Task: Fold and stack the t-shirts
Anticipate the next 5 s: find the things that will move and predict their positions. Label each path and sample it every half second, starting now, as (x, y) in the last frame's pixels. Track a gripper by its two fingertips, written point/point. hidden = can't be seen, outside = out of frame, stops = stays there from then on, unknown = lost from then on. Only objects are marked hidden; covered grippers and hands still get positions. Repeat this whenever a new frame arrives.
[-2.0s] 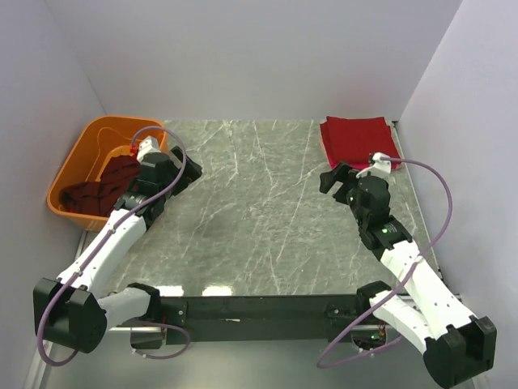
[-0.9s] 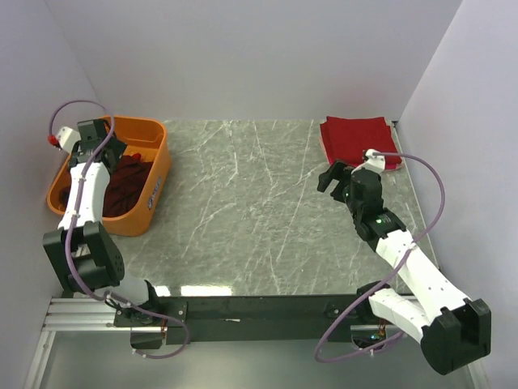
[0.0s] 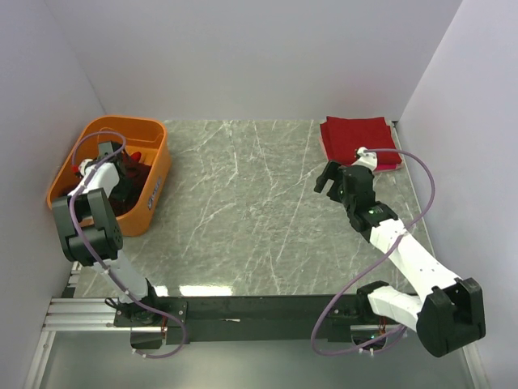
dark maroon t-shirt: (111, 187) (112, 184) (128, 113) (228, 124) (241, 178) (241, 178) (241, 178) (244, 178) (233, 162) (235, 158) (251, 156)
robot's left gripper: (126, 198)/(126, 198) (110, 164)/(110, 164) (116, 94)/(116, 94) (197, 115)/(221, 110) (197, 182)/(220, 170) (196, 199)/(215, 186) (207, 188)/(207, 188) (205, 188)/(205, 188) (190, 151)/(190, 151) (143, 106)/(143, 106) (176, 54)/(176, 54)
robot's right gripper: (318, 179)/(344, 187) (319, 177)/(344, 185) (322, 170)/(347, 178) (326, 169)/(352, 178) (309, 177)/(333, 183) (268, 167)/(292, 165) (253, 174)/(272, 169) (271, 174)/(271, 174) (294, 139)/(294, 139) (332, 110)/(332, 110) (349, 59)/(349, 59)

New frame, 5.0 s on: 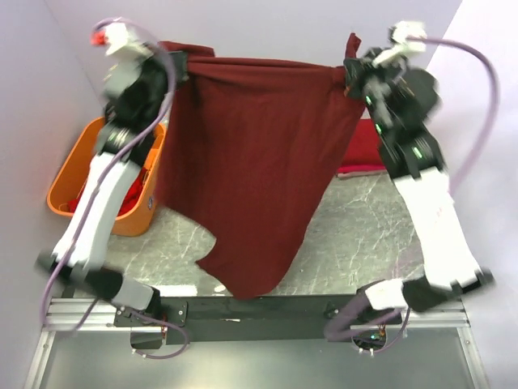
dark maroon t-shirt: (253, 156) (273, 81) (283, 145) (307, 188) (296, 206) (297, 207) (301, 206) (311, 206) (314, 207) (311, 208) (299, 208)
robot's left gripper: (180, 53)/(180, 53) (174, 51)/(174, 51) (168, 93)/(168, 93) (219, 109)/(231, 104) (206, 150)/(231, 140) (183, 209)/(207, 195) (190, 234)/(212, 219) (195, 226)/(217, 212) (228, 215)/(244, 208) (235, 209)/(235, 209) (190, 224)/(216, 217)
robot's right gripper: (349, 58)/(349, 58) (366, 39)/(367, 39) (416, 70)/(416, 70) (369, 54)/(369, 54) (334, 129)/(355, 131) (250, 182)/(269, 178) (254, 203)/(271, 201) (295, 187)/(311, 193) (293, 190)/(309, 194) (293, 199)/(310, 202) (282, 210)/(300, 210)

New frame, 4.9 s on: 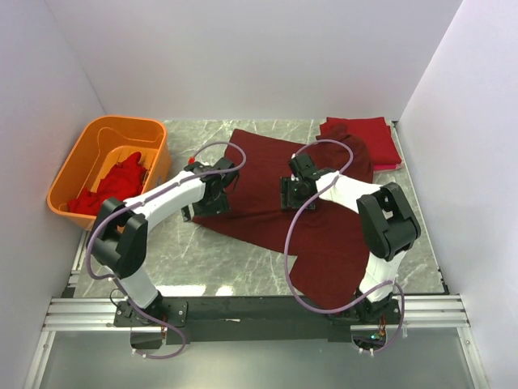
dark maroon t-shirt: (299, 208) (299, 208) (299, 208) (296, 208) (286, 207) (279, 200) (262, 191) (262, 191) (262, 191) (262, 191) (261, 181)
robot's left gripper: (191, 221)/(217, 214) (181, 235)/(206, 224) (191, 224)/(206, 214) (201, 215)/(201, 215) (176, 226)/(176, 226) (181, 226)/(181, 226) (192, 223)/(192, 223) (194, 221)/(194, 221) (188, 216)/(188, 216) (186, 216)/(186, 216) (187, 200)/(187, 200)
robot's right gripper: (282, 210)/(299, 210) (280, 206)/(299, 205) (277, 192)/(297, 191) (283, 193)/(304, 193) (313, 223)/(334, 226) (289, 200)/(309, 203) (249, 191)/(268, 187) (284, 207)/(306, 205) (301, 257)/(322, 258) (303, 257)/(305, 258) (313, 216)/(313, 216)

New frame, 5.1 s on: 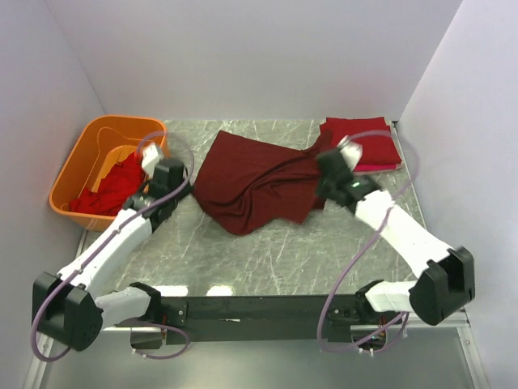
dark maroon t-shirt: (261, 178) (297, 155) (269, 138) (294, 204) (275, 233) (269, 231) (269, 232) (267, 236) (266, 240) (265, 244) (265, 245)
robot's left gripper: (188, 182)/(188, 182) (171, 108)/(171, 108) (105, 74)/(105, 74) (76, 73)/(76, 73) (189, 122)/(189, 122) (198, 149)/(198, 149) (194, 151)/(194, 151) (187, 155)/(187, 155) (183, 161)/(183, 161) (179, 178)/(179, 178) (175, 185)/(197, 172)
robot's right gripper: (322, 189)/(322, 189) (368, 109)/(368, 109) (472, 82)/(472, 82) outside (376, 108)/(376, 108) (338, 146)/(338, 146) (343, 166)/(343, 166) (344, 185)/(344, 185) (340, 200)/(340, 200) (329, 234)/(329, 234) (316, 239)/(330, 244)

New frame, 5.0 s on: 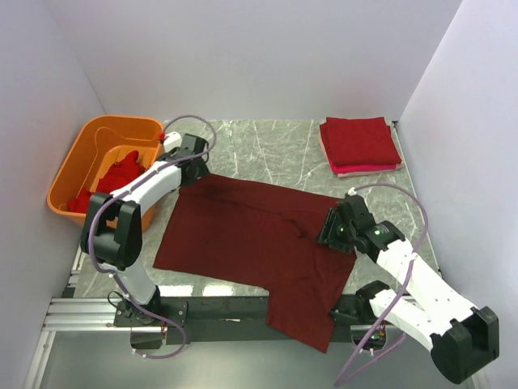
robot's left gripper: (175, 185)/(197, 172) (190, 177)/(214, 166) (191, 185)/(215, 173) (186, 196)/(210, 183) (184, 197)/(208, 184) (183, 197)/(207, 184) (183, 197)/(207, 185) (183, 200)/(208, 187) (189, 192)/(213, 180) (196, 191)/(219, 181) (192, 188)/(213, 175)
robot's right gripper: (316, 239)/(330, 244) (309, 227)/(329, 229) (285, 238)/(301, 236) (294, 235)/(304, 234) (298, 233)/(298, 233) (297, 231)/(297, 231) (283, 237)/(283, 237) (269, 233)/(274, 234) (288, 209)/(309, 216) (316, 203)/(337, 213) (320, 190)/(340, 197)

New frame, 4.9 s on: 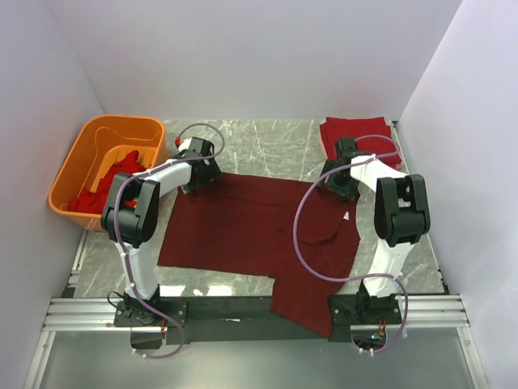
dark maroon t-shirt: (266, 237) (265, 235) (263, 233) (263, 233) (263, 233) (263, 233) (263, 233) (263, 233) (263, 234) (262, 232) (260, 221)
robot's left gripper: (194, 188)/(215, 176) (183, 194)/(204, 180) (182, 194)/(204, 181) (185, 214)/(208, 198) (169, 278)/(183, 253) (172, 272)/(177, 263) (176, 266)/(176, 266) (176, 265)/(176, 265) (177, 264)/(177, 264) (177, 262)/(177, 262) (179, 243)/(179, 243)
robot's right gripper: (320, 192)/(341, 200) (310, 187)/(331, 192) (312, 182)/(333, 186) (313, 177)/(335, 184) (312, 184)/(334, 191) (312, 182)/(334, 190) (305, 200)/(328, 203) (278, 295)/(293, 278) (298, 321)/(310, 307) (308, 299)/(308, 299) (306, 240)/(306, 240)

